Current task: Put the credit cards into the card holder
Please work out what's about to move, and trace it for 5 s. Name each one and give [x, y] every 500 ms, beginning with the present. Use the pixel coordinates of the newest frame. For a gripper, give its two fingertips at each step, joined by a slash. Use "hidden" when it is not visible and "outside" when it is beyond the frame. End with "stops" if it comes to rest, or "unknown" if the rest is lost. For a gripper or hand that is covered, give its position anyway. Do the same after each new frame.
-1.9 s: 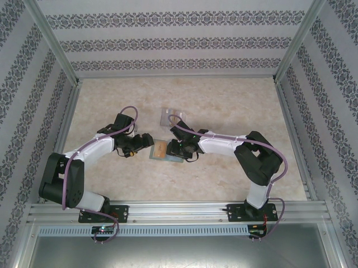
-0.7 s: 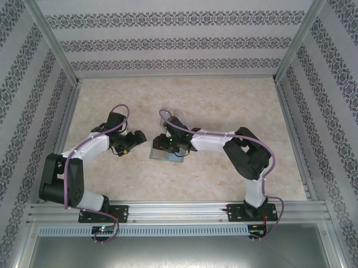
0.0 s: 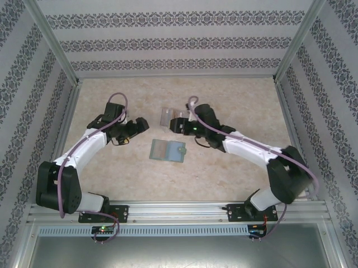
orange credit card: [175, 118] [175, 118] [175, 118] [175, 118] [171, 118] [169, 118] [164, 118] [162, 118] stops
clear plastic card stand: [173, 121] [173, 121] [173, 121] [172, 121] [169, 121] [167, 120] [162, 120] [160, 120] stops
robot's left gripper: [131, 137]/[147, 128] [156, 113]/[175, 112] [156, 115]/[175, 117] [155, 117]/[173, 120] [151, 117]/[169, 119] [148, 116]/[167, 118] [144, 114]/[159, 116] [147, 113]/[157, 115] [152, 117]/[156, 117] stops
robot's right gripper: [170, 125]/[178, 125] [197, 123]/[215, 123] [213, 125]/[231, 128] [217, 123]/[235, 127] [217, 123]/[235, 128] [218, 124]/[235, 129] [218, 125]/[236, 130] stops

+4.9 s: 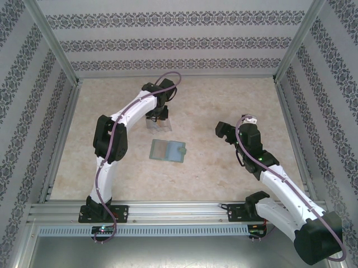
orange credit card: [161, 118] [161, 118] [161, 118] [161, 118] [161, 118] [163, 118] [170, 117] [176, 120] [176, 124] [175, 134] [173, 144]
robot's left gripper: [151, 118]/[159, 118] [151, 117]/[156, 118] [150, 118]/[158, 118] [155, 119]/[157, 119] [156, 119]/[157, 119] [156, 115]/[157, 115] [161, 117]/[162, 117] [171, 122]/[171, 121] [172, 124]/[172, 123] [173, 124]/[173, 124] [167, 128]/[171, 127]
robot's right gripper: [221, 124]/[239, 130] [221, 124]/[239, 130] [222, 124]/[239, 130] [222, 124]/[240, 130] [222, 124]/[240, 131] [216, 126]/[233, 132] [197, 121]/[209, 124] [183, 125]/[188, 128] [183, 121]/[186, 124] [182, 121]/[184, 122] [182, 133]/[182, 133]

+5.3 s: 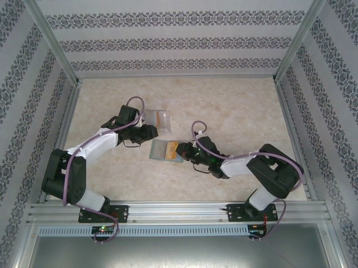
orange credit card: [172, 150] [171, 150] [170, 150] [169, 149] [168, 149] [167, 149] [165, 150] [164, 149] [164, 148] stops
robot's left gripper: [151, 138]/[157, 135] [140, 150]/[154, 146] [142, 152]/[156, 147] [142, 152]/[158, 146] [143, 152]/[157, 147] [146, 152]/[153, 149] [148, 152]/[153, 150] [149, 152]/[153, 150] [149, 152]/[153, 150] [150, 152]/[154, 150] [149, 152]/[158, 147]
robot's right gripper: [176, 148]/[176, 148] [174, 147]/[174, 147] [174, 147]/[174, 147] [175, 147]/[175, 147] [173, 147]/[173, 147] [170, 147]/[170, 147] [168, 148]/[168, 148] [167, 147]/[167, 147] [168, 146]/[168, 146] [167, 145]/[167, 145] [165, 144]/[166, 145]

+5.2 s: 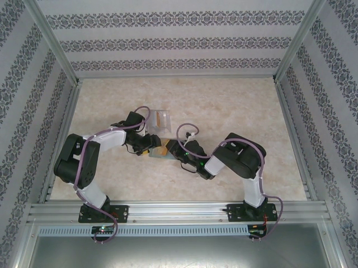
robot's left gripper: [149, 152]/[160, 147] [146, 150]/[161, 145] [150, 146]/[169, 146] [151, 148]/[169, 149] [152, 149]/[166, 150] [151, 147]/[164, 149] [148, 147]/[165, 149] [152, 147]/[163, 148] [149, 147]/[166, 149] [140, 153]/[154, 150] [139, 152]/[153, 148]
robot's right gripper: [167, 143]/[169, 145] [173, 141]/[176, 144] [188, 132]/[193, 135] [191, 134]/[199, 137] [192, 134]/[200, 137] [189, 137]/[198, 139] [187, 137]/[196, 139] [187, 139]/[196, 140] [185, 140]/[194, 142] [172, 144]/[183, 144] [174, 147]/[183, 147]

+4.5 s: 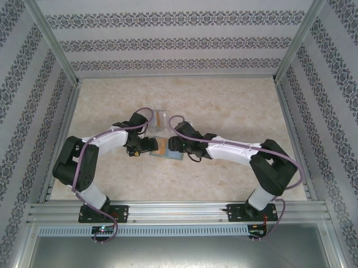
green card holder wallet: [167, 148] [167, 148] [167, 148] [167, 148] [167, 148] [168, 148] [168, 147] [170, 147] [172, 147] [173, 147] [175, 149]
robot's left gripper: [140, 153]/[154, 150] [139, 153]/[153, 148] [139, 154]/[152, 149] [143, 154]/[154, 149] [144, 154]/[153, 150] [147, 153]/[154, 150] [153, 153]/[159, 150] [159, 145]/[165, 142] [167, 142]/[175, 138] [167, 140]/[175, 136] [171, 142]/[179, 138]
robot's right gripper: [172, 144]/[182, 144] [174, 147]/[183, 147] [175, 148]/[184, 148] [178, 148]/[187, 147] [184, 146]/[192, 146] [189, 147]/[194, 147] [189, 148]/[190, 148] [186, 147]/[186, 147] [186, 147]/[186, 147] [189, 146]/[189, 146] [185, 145]/[190, 147]

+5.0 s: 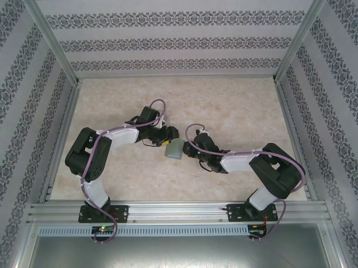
robot's left gripper: [171, 142]/[179, 138] [175, 137]/[183, 134] [179, 144]/[185, 143] [183, 145]/[187, 145] [183, 147]/[188, 147] [184, 147]/[189, 147] [186, 147]/[188, 147] stops
robot's right gripper: [185, 145]/[190, 147] [186, 142]/[192, 143] [204, 138]/[209, 140] [205, 138]/[211, 140] [205, 140]/[211, 142] [205, 140]/[210, 142] [205, 140]/[210, 142] [199, 136]/[204, 140] [186, 136]/[190, 141] [184, 136]/[185, 139] [184, 139]/[184, 139]

